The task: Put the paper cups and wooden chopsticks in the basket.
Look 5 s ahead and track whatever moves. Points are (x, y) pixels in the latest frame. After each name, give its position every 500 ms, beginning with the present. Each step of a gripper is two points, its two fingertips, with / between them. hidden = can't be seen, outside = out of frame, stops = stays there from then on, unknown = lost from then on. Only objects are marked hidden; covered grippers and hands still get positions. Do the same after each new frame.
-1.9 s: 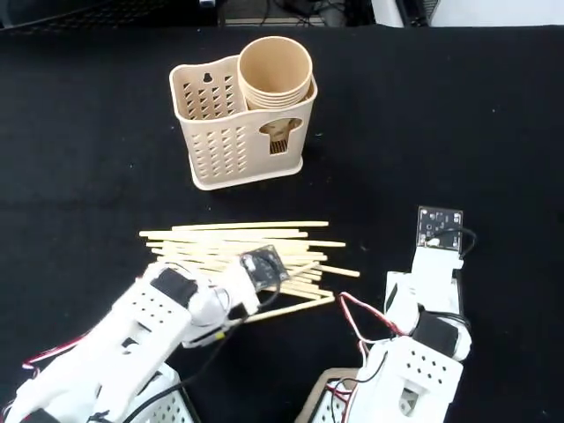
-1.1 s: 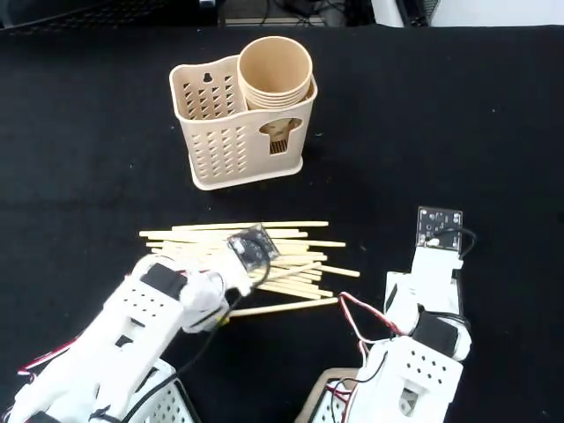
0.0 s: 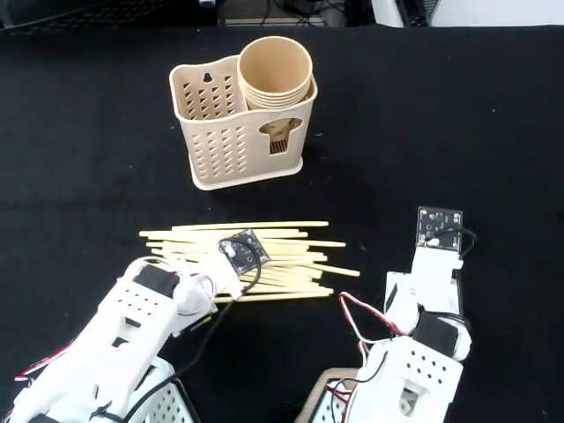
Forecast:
wooden chopstick: (252, 299) (252, 304) (252, 305) (252, 305) (250, 305) (248, 305) (243, 294) (252, 315) (254, 294) (235, 236) (180, 122)
wooden chopstick: (241, 290) (244, 292) (245, 293) (245, 293) (244, 296) (242, 301) (240, 292) (250, 311) (252, 290) (234, 232) (182, 121)
left gripper: (206, 284)/(217, 305) (209, 286)/(220, 310) (210, 286)/(221, 311) (210, 289)/(221, 315) (213, 293)/(222, 314) (217, 297)/(223, 311) (219, 297)/(223, 306) (236, 314)/(238, 323) (238, 295)/(241, 303) (214, 245)/(220, 251) (175, 144)/(185, 146)

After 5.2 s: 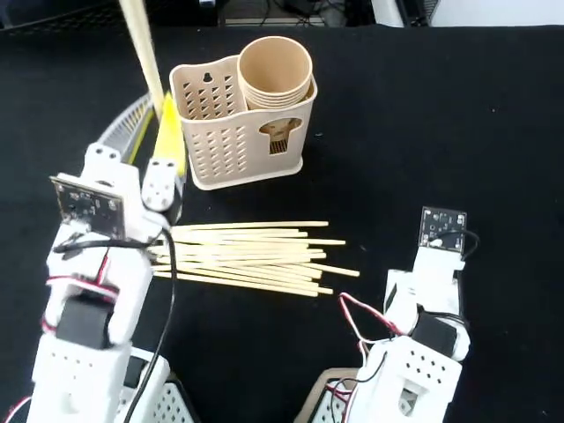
wooden chopstick: (151, 63) (186, 46) (183, 59) (193, 98) (195, 104) stops
wooden chopstick: (154, 63) (184, 46) (181, 58) (216, 107) (225, 120) (230, 127) stops
wooden chopstick: (247, 256) (247, 256) (247, 256) (247, 256) (247, 256) (247, 256) (247, 256) (244, 258) (245, 270) (247, 281) (242, 282)
wooden chopstick: (267, 240) (267, 240) (267, 240) (267, 240) (267, 240) (267, 240) (267, 240) (243, 231) (251, 231) (268, 233) (269, 231)
wooden chopstick: (243, 247) (243, 247) (243, 247) (243, 247) (243, 247) (243, 247) (243, 247) (234, 239) (238, 238) (245, 241) (245, 241)
wooden chopstick: (240, 266) (240, 266) (240, 266) (240, 266) (240, 266) (240, 266) (240, 266) (239, 267) (238, 276) (239, 285) (241, 289)
wooden chopstick: (281, 262) (281, 262) (281, 262) (281, 262) (281, 262) (281, 262) (281, 262) (279, 268) (287, 288) (294, 302) (294, 305)
wooden chopstick: (242, 267) (242, 267) (242, 267) (242, 267) (242, 267) (242, 267) (242, 267) (241, 267) (240, 274) (242, 283) (244, 285)
wooden chopstick: (253, 278) (253, 278) (253, 278) (253, 278) (253, 278) (253, 278) (253, 278) (251, 278) (246, 282) (244, 289) (246, 294)
wooden chopstick: (227, 264) (227, 264) (227, 264) (227, 264) (227, 264) (227, 264) (227, 264) (227, 266) (227, 276) (228, 282) (229, 280)
wooden chopstick: (235, 284) (235, 284) (235, 284) (235, 284) (235, 284) (235, 284) (235, 284) (235, 284) (234, 291) (232, 298) (229, 311)
left gripper: (155, 91)/(168, 91) (183, 56)/(196, 53) (181, 69)/(193, 69) (174, 82)/(197, 81) (133, 167)/(152, 166) (87, 262)/(100, 262) (87, 276)/(98, 276) stops
right gripper: (416, 274)/(426, 276) (416, 274)/(426, 276) (416, 274)/(426, 276) (416, 274)/(426, 276) (377, 270)/(388, 267) (331, 265)/(343, 257) (270, 266)/(283, 247) (243, 263)/(256, 242) (244, 265)/(256, 244) (252, 282)/(262, 263) (239, 291)/(250, 272)

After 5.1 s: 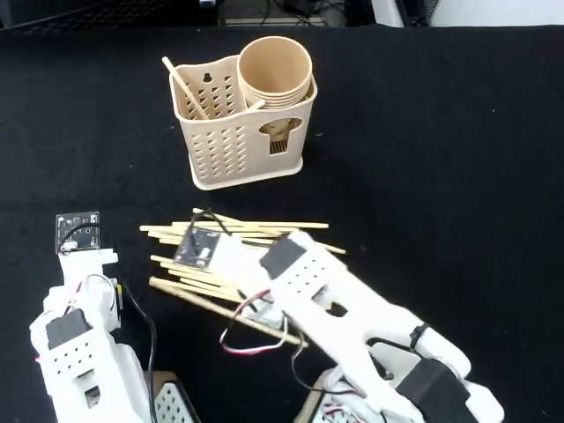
wooden chopstick: (238, 248) (238, 248) (238, 248) (238, 249) (238, 250) (234, 247) (240, 251) (244, 248) (239, 211) (234, 157) (228, 102)
wooden chopstick: (241, 282) (234, 280) (235, 279) (247, 272) (254, 267) (257, 266) (261, 265) (262, 258) (257, 224) (250, 174) (243, 124)
wooden chopstick: (241, 289) (240, 288) (236, 296) (254, 294) (270, 286) (286, 310) (297, 325) stops
wooden chopstick: (294, 305) (294, 306) (308, 311) (326, 311) (333, 310) stops
wooden chopstick: (244, 285) (243, 284) (243, 285) (255, 284) (263, 283) (257, 276) (254, 270) (257, 265) (258, 266) (260, 272) (262, 278)
wooden chopstick: (247, 294) (236, 293) (233, 294) (254, 292) (271, 290) (268, 290) stops
right gripper: (236, 291)/(247, 271) (229, 283)/(235, 272) (222, 280)/(229, 269) (239, 276)/(249, 258) (250, 265)/(261, 244) (247, 259)/(255, 242) (245, 259)/(251, 248) (243, 252)/(249, 244) (242, 221)/(249, 213) (241, 178)/(251, 169) (240, 134)/(252, 125)

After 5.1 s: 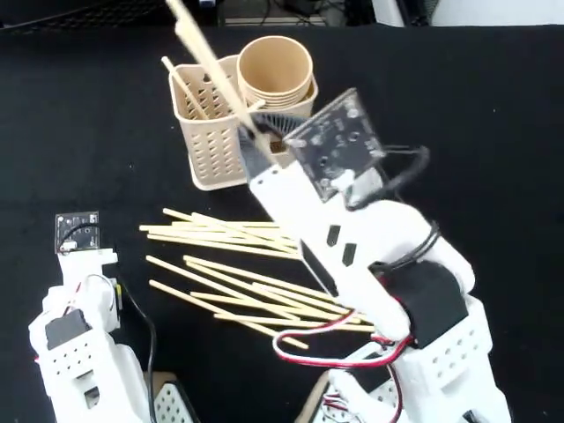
wooden chopstick: (227, 92) (200, 42) (189, 31) (190, 60) (194, 100) stops
wooden chopstick: (241, 115) (206, 55) (191, 39) (192, 66) (193, 104) stops
wooden chopstick: (267, 238) (267, 238) (267, 238) (267, 238) (267, 238) (267, 238) (266, 239) (263, 245) (262, 243) (251, 194) (210, 86)
wooden chopstick: (238, 234) (238, 234) (238, 234) (238, 234) (238, 234) (238, 234) (238, 234) (238, 234) (235, 229) (217, 173) (189, 71)
right gripper: (240, 125)/(252, 116) (198, 53)/(212, 48) (182, 34)/(196, 30) (188, 50)/(205, 43) (206, 81)/(231, 68) (238, 174)/(259, 158) (246, 245)/(260, 226) (247, 243)/(255, 231) (252, 246)/(259, 237) (242, 201)/(251, 191) (200, 103)/(216, 87)

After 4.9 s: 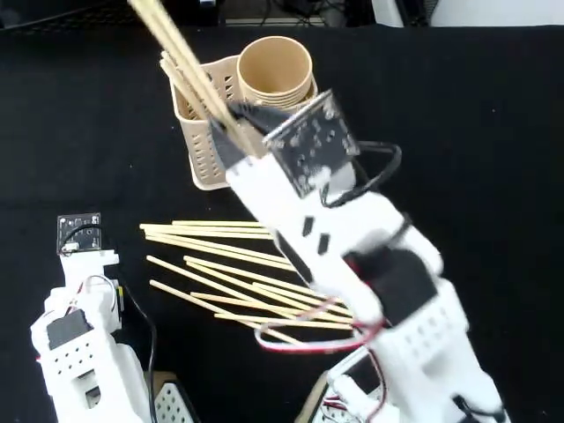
wooden chopstick: (220, 99) (169, 37) (186, 46) (193, 60) (200, 91) (202, 97) stops
wooden chopstick: (196, 81) (160, 28) (180, 37) (186, 53) (193, 93) (194, 100) stops
wooden chopstick: (298, 323) (298, 323) (298, 323) (298, 323) (298, 323) (298, 323) (294, 326) (284, 334) (276, 325) (270, 288) (264, 252)
wooden chopstick: (223, 288) (223, 288) (223, 288) (223, 288) (223, 288) (223, 288) (222, 293) (219, 304) (218, 309) (221, 305) (224, 301)
right gripper: (211, 119)/(227, 103) (154, 37)/(171, 25) (177, 50)/(191, 42) (185, 71)/(200, 63) (195, 67)/(212, 56) (228, 196)/(245, 181) (231, 307)/(243, 287) (230, 320)/(238, 306) (231, 313)/(236, 303) (236, 278)/(242, 269) (241, 243)/(247, 235)

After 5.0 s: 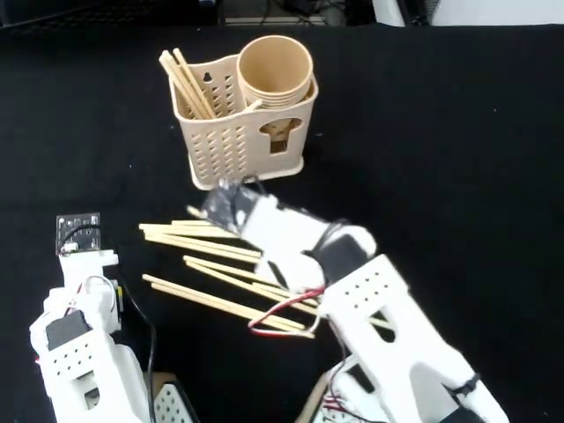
wooden chopstick: (264, 252) (231, 166) (179, 46) (184, 45) (191, 85) (191, 98) stops
wooden chopstick: (335, 309) (335, 309) (335, 309) (335, 309) (335, 309) (335, 309) (335, 309) (333, 314) (325, 314) (304, 287) (284, 217)
wooden chopstick: (263, 279) (263, 279) (263, 279) (263, 279) (263, 279) (263, 279) (263, 279) (265, 282) (251, 291) (227, 256) (199, 146)
wooden chopstick: (264, 292) (264, 292) (264, 292) (264, 292) (264, 292) (264, 292) (264, 292) (264, 292) (252, 295) stops
right gripper: (241, 243)/(247, 235) (213, 160)/(224, 151) (165, 39)/(181, 30) (168, 25)/(185, 18) (179, 53)/(200, 45) (223, 127)/(244, 114) (257, 263)/(271, 244) (268, 300)/(276, 285) (265, 298)/(270, 288) (247, 267)/(251, 258) (235, 181)/(242, 173)

